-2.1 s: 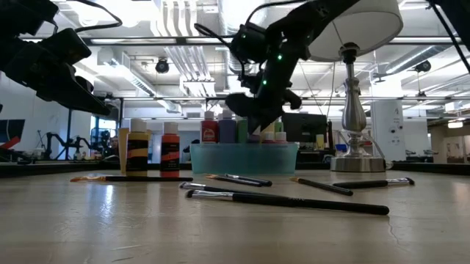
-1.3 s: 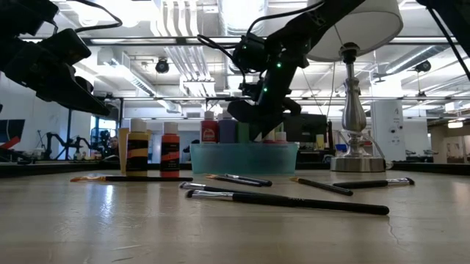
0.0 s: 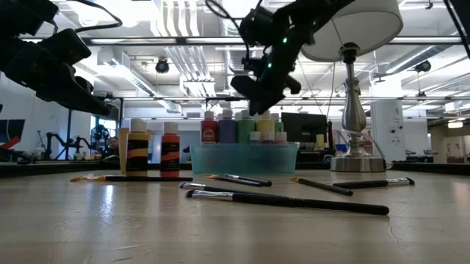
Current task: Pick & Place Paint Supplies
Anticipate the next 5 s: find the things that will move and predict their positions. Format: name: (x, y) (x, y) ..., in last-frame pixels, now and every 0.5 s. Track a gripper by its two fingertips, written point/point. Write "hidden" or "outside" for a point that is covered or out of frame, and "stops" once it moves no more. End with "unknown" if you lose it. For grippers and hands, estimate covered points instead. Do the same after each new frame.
robot's left gripper: (105, 121)/(98, 119) (105, 121)/(97, 119) (104, 121)/(97, 119) (104, 122)/(97, 119) (104, 121)/(97, 119) (114, 111)/(109, 115) (126, 94)/(122, 94) (139, 29)/(139, 17) (154, 20)/(154, 9) (166, 42)/(168, 34) (171, 66)/(181, 58)
robot's right gripper: (251, 114)/(258, 113) (290, 80)/(291, 80) (343, 55)/(343, 55) (388, 59)/(388, 59) (404, 48)/(404, 49) stops

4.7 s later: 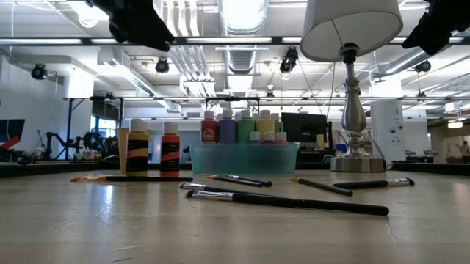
robot's left gripper: (168, 49)/(173, 40) (175, 67)/(188, 60) (156, 78)/(170, 78) (160, 88)/(177, 87) (160, 106)/(178, 106) (158, 118)/(176, 119) (160, 119)/(178, 119) (162, 126)/(180, 126) (162, 127)/(180, 127) (163, 126)/(178, 127) (162, 132)/(177, 133)

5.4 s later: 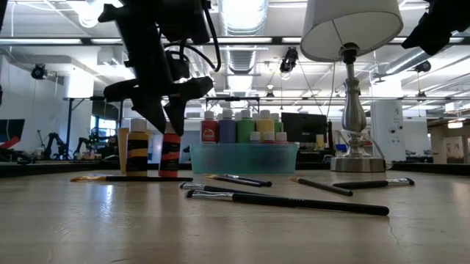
orange paint bottle with black label: (170, 150) (180, 135) (222, 105) (236, 101) (237, 119) (237, 134) (239, 146) (242, 152) stops
robot's left gripper: (166, 133)/(178, 133) (175, 117)/(186, 116) (214, 90)/(223, 87) (228, 87)/(237, 84) (229, 102)/(238, 101) (231, 119)/(239, 118) (234, 131)/(243, 131) (237, 137)/(246, 137) (235, 137)/(247, 137) (234, 120)/(248, 120) (224, 76)/(236, 74)

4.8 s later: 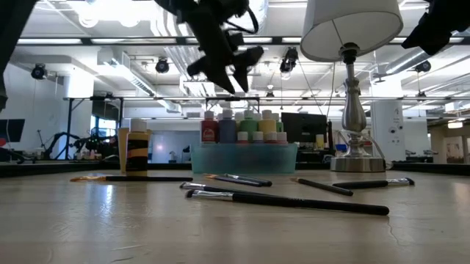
robot's left gripper: (232, 92)/(244, 90) (204, 53)/(215, 52) (178, 24)/(186, 22) (137, 38)/(145, 38) (129, 78)/(137, 74) (125, 102)/(134, 100) (124, 114)/(133, 112) (128, 119)/(137, 117) (129, 121)/(140, 119) (129, 123)/(144, 120) (131, 124)/(145, 121)

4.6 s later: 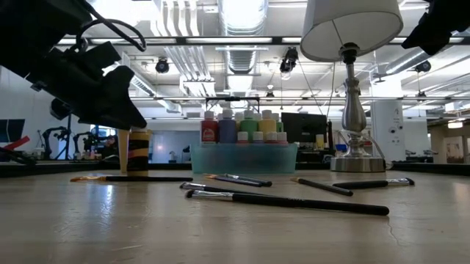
yellow paint bottle with black label: (138, 149) (138, 149) (138, 149) (170, 128) (208, 102) (217, 121) (225, 139) (229, 147) (231, 148) (233, 151) (234, 153)
robot's left gripper: (130, 123)/(144, 120) (132, 124)/(145, 122) (138, 124)/(145, 123) (159, 102)/(167, 101) (201, 82)/(209, 79) (218, 99)/(226, 98) (221, 122)/(228, 122) (224, 130)/(232, 130) (227, 132)/(234, 131) (227, 136)/(235, 135) (229, 136)/(237, 135)

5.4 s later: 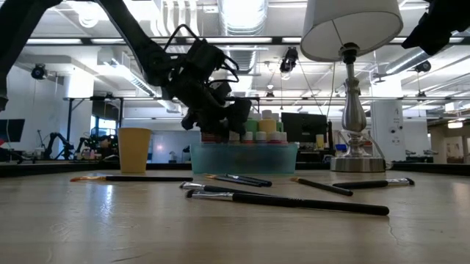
robot's left gripper: (228, 134)/(243, 132) (221, 98)/(235, 95) (193, 68)/(204, 61) (139, 29)/(137, 8) outside outside outside outside outside outside outside

